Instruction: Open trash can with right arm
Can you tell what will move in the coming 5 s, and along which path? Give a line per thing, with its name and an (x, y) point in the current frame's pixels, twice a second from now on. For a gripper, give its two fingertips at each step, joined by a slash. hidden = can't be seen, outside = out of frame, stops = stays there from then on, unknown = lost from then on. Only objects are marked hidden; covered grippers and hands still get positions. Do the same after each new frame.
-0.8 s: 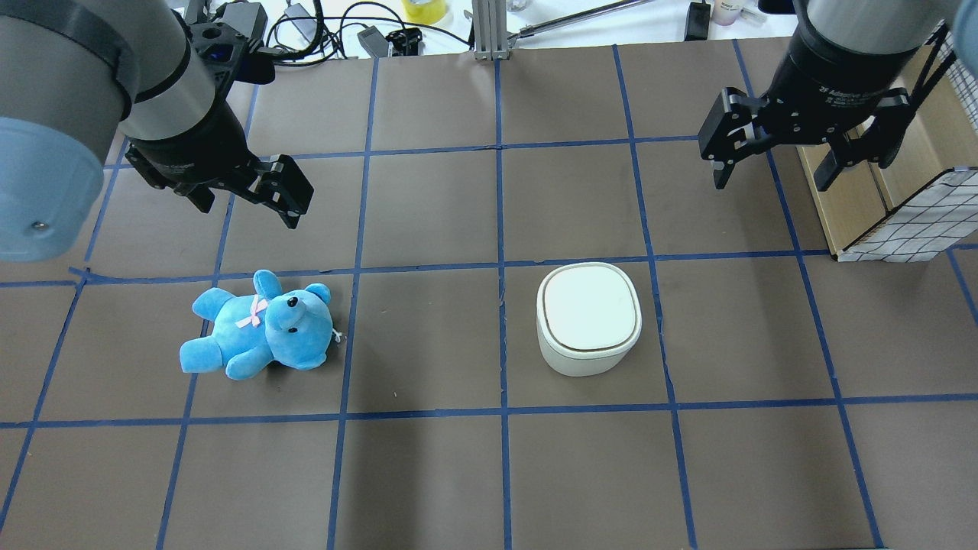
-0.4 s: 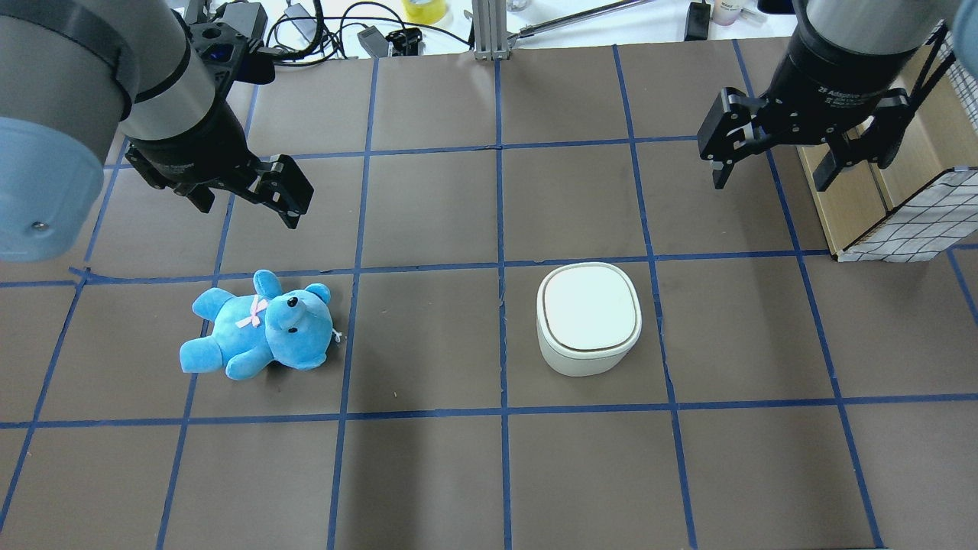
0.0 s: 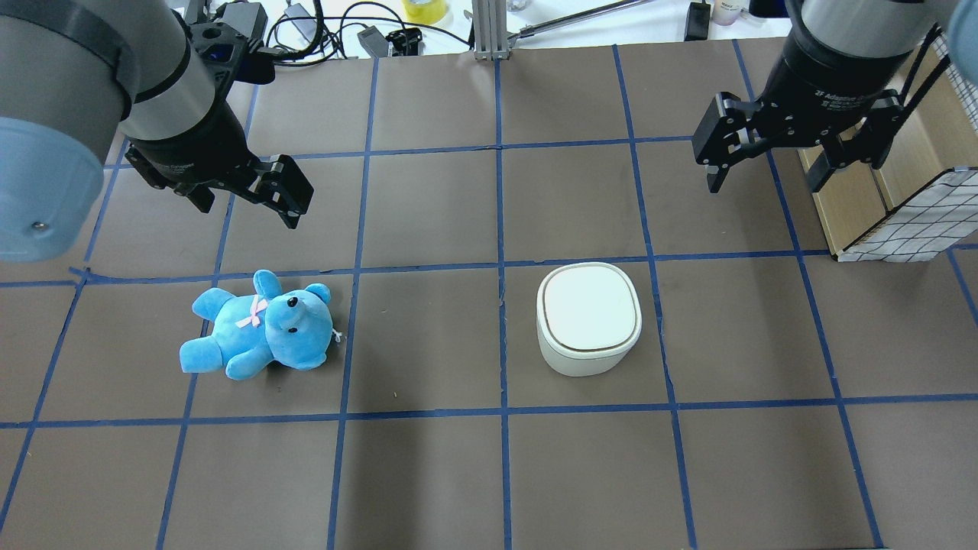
robot's right gripper: (716, 186)/(809, 186) (715, 187)/(808, 186) (716, 186)/(809, 185) (709, 187)/(801, 187) (709, 188)/(801, 188) (709, 191)/(801, 190) (707, 192)/(798, 192) (703, 194)/(787, 195) (697, 213)/(725, 214) (656, 246)/(669, 247) (641, 277)/(641, 277)

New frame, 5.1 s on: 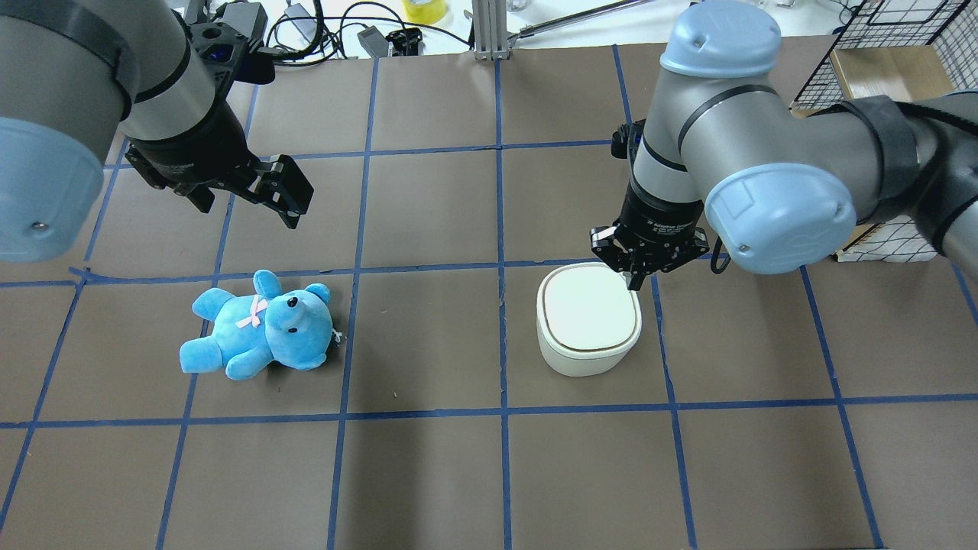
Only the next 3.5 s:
robot's right gripper: (635, 285)/(635, 285) (624, 299)/(624, 299) (624, 307)/(624, 307) (623, 309)/(623, 309) (624, 295)/(624, 295) (629, 258)/(633, 258) (627, 206)/(683, 207) (653, 191)/(735, 194)

